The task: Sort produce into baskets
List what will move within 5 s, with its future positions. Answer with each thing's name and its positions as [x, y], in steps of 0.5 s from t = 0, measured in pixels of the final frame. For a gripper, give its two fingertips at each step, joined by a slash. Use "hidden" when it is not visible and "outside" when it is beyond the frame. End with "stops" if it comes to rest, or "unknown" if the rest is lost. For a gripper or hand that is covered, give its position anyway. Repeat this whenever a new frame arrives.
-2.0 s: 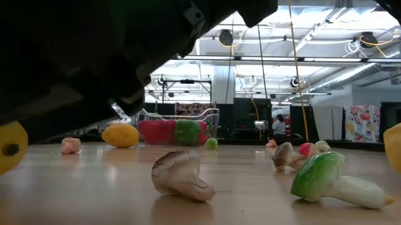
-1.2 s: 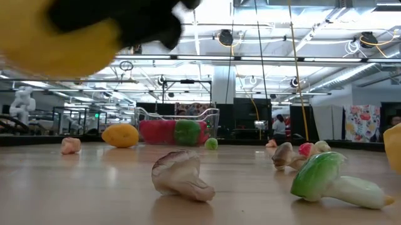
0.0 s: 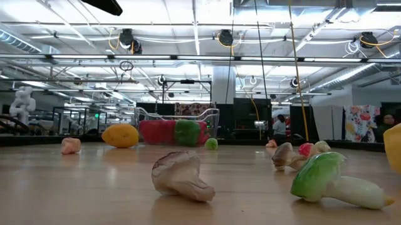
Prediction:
robot's left gripper: [122, 13]/[118, 13] [123, 15]/[120, 14] [124, 13]/[121, 12] outside [179, 41]/[158, 20] [185, 114]/[146, 104] [191, 151]/[151, 159] [191, 164]/[152, 179] [193, 161]/[165, 173] [190, 152]/[170, 159] [111, 50]/[92, 40]

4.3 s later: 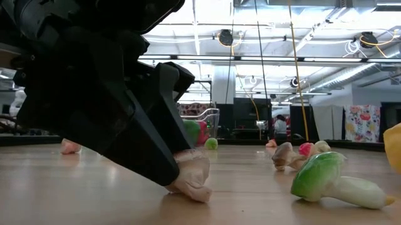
brown-capped mushroom: [289, 157] [289, 157] [289, 157] [289, 157] [289, 157] [289, 157] [289, 158] [288, 158] [287, 159] [285, 158] [261, 124]
robot's left gripper: [189, 163]/[168, 172] [166, 78]/[147, 72] outside outside outside outside outside outside outside outside outside
robot's right gripper: outside outside outside outside [321, 29]/[302, 52] [320, 142]/[298, 138] [311, 155]/[292, 148] [311, 178]/[294, 168] [303, 175]/[295, 170] [298, 172]/[293, 169] [276, 141]/[273, 140]

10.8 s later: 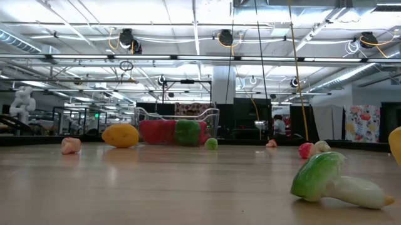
robot's right gripper: outside outside outside outside/[140, 3] [127, 27]/[137, 42] [82, 97]/[105, 100] [74, 112]/[90, 112] [78, 125]/[90, 125] [69, 131]/[82, 129] [57, 148]/[71, 145] [59, 148]/[71, 146]

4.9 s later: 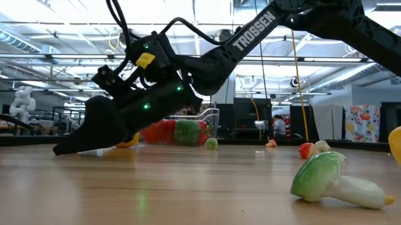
small peach-pink mushroom: hidden hidden hidden [44, 54] [33, 2] [35, 3] [35, 2] [36, 2] [38, 2] stops
robot's left gripper: outside outside outside outside outside outside outside [70, 6]/[28, 16] [66, 7]/[34, 15] [62, 8]/[39, 14] [53, 3]/[31, 8]
robot's right gripper: [58, 148]/[71, 146] [60, 148]/[70, 146] [59, 114]/[67, 116] [34, 40]/[41, 55] outside outside outside outside/[24, 0] outside/[25, 1] outside/[25, 1] outside/[25, 9]

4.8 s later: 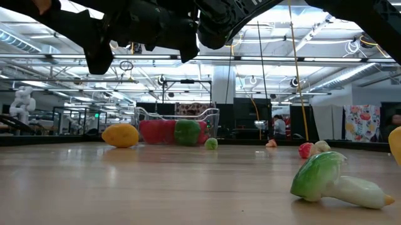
red-capped mushroom: [310, 151] [310, 151] [310, 151] [310, 151] [310, 151] [310, 151] [310, 151] [310, 151] [310, 151] [308, 149] [303, 141]
robot's left gripper: [60, 7]/[40, 13] outside outside outside outside outside outside outside stops
robot's right gripper: outside/[25, 1] outside/[33, 17] outside/[57, 35] outside outside [271, 48]/[246, 75] [314, 122]/[294, 120] [328, 149]/[309, 140] [322, 157]/[311, 150] [321, 161]/[314, 156] [320, 160]/[317, 157]

